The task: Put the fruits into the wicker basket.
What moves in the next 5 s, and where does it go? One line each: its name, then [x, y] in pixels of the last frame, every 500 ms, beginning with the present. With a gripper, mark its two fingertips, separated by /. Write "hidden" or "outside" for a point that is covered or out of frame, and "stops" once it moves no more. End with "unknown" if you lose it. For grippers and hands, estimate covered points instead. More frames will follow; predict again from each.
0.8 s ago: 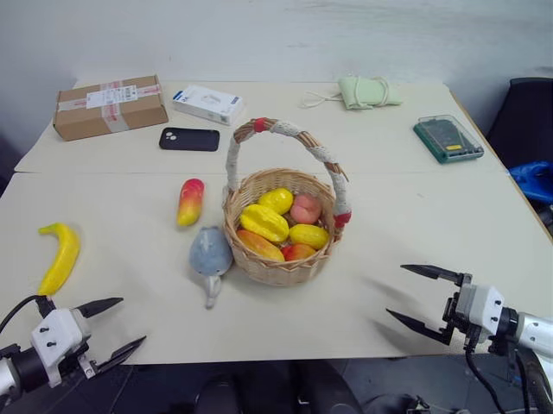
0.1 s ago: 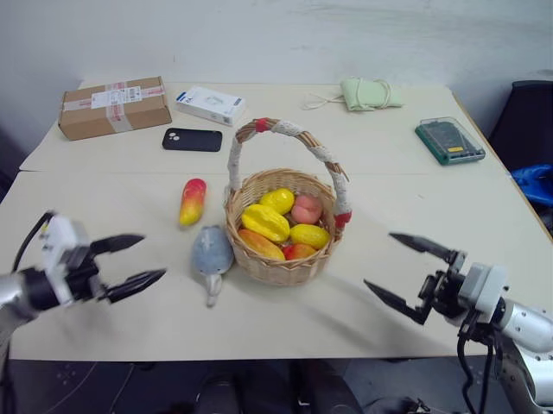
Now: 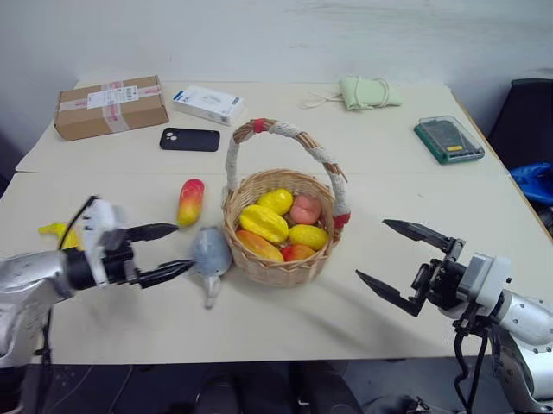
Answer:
blue-grey plush toy: [211, 259] [198, 267] [121, 279] [2, 292] [2, 292] [2, 292] hidden hidden hidden [2, 292] hidden
yellow banana: [60, 258] [60, 258] [60, 258] [60, 258] [60, 258] [60, 258] [60, 258] [95, 239] [195, 224] [289, 227] [293, 228]
left gripper: [180, 227]/[196, 261] [186, 244]/[200, 261] outside outside outside [4, 237]/[28, 237] [39, 255]/[62, 258] [91, 241]/[108, 245] [190, 222]/[201, 233] [264, 204]/[268, 227] [214, 196]/[228, 214]
right gripper: [382, 221]/[355, 270] [374, 220]/[348, 269] [358, 223]/[335, 276] [336, 229]/[316, 290] [339, 231]/[322, 289] [342, 232]/[328, 287] [349, 227]/[331, 281] [365, 228]/[343, 277] [390, 228]/[359, 271] [407, 227]/[370, 266] [398, 206]/[362, 252]

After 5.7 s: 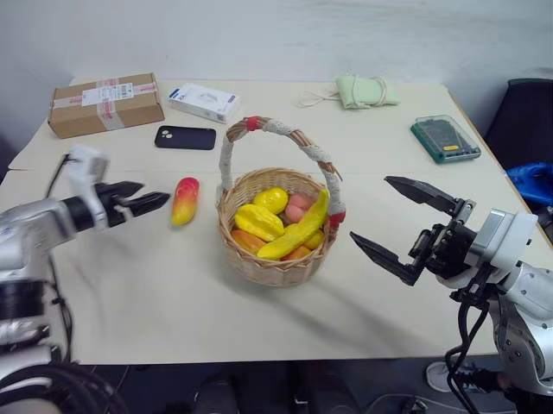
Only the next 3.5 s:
yellow banana: [300, 229] [300, 229] [300, 229] [300, 229] [300, 229] [300, 229] [369, 198] [451, 195]
red-yellow mango: [188, 203] [180, 201] [170, 198] [233, 207] [264, 219] [267, 224] [335, 188] [421, 179]
wicker basket with fruit: [279, 217] [279, 217] [279, 217] [279, 217] [279, 217] [279, 217] [351, 174] [433, 172]
left gripper: [144, 185]/[171, 195] [163, 194]/[183, 209] [161, 196]/[175, 220] [214, 186]/[222, 223] [198, 182]/[204, 224] [171, 206]/[177, 249] [196, 213]/[197, 254] [224, 208]/[223, 250]
right gripper: [385, 178]/[350, 232] [383, 184]/[349, 235] [385, 191]/[351, 240] [385, 204]/[352, 249] [369, 211]/[344, 245] [324, 208]/[316, 222] [402, 180]/[394, 186] [493, 181]/[477, 183]

